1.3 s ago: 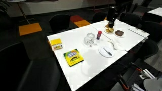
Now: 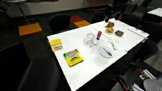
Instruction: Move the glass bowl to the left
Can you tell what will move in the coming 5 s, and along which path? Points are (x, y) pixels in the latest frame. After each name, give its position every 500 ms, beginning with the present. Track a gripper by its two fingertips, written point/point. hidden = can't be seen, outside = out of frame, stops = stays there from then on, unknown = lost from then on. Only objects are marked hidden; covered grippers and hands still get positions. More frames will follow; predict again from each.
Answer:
gripper: (115, 19)/(107, 21) (116, 23)/(110, 26) (116, 23)/(110, 25) (109, 16)/(104, 19) (105, 17)/(100, 20) (105, 19)/(100, 22) (103, 23)/(98, 26) (98, 29)/(94, 31) (95, 32)/(91, 34) (93, 36)/(89, 37) (91, 38)/(88, 39)

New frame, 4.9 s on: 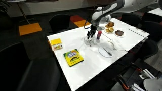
clear glass bowl: (89, 41) (89, 41) (89, 41) (89, 41) (88, 41) (88, 41) (87, 42) (84, 41) (81, 42) (79, 44) (78, 45)
gripper: (91, 37)/(88, 39) (90, 39)/(87, 41) (90, 40)/(86, 42) (89, 40)/(85, 41) (87, 41)/(85, 41) (86, 41)/(86, 41) (85, 41)/(84, 41) (81, 43)/(81, 43) (79, 43)/(79, 44) (77, 47)/(76, 47) (77, 47)/(76, 49)

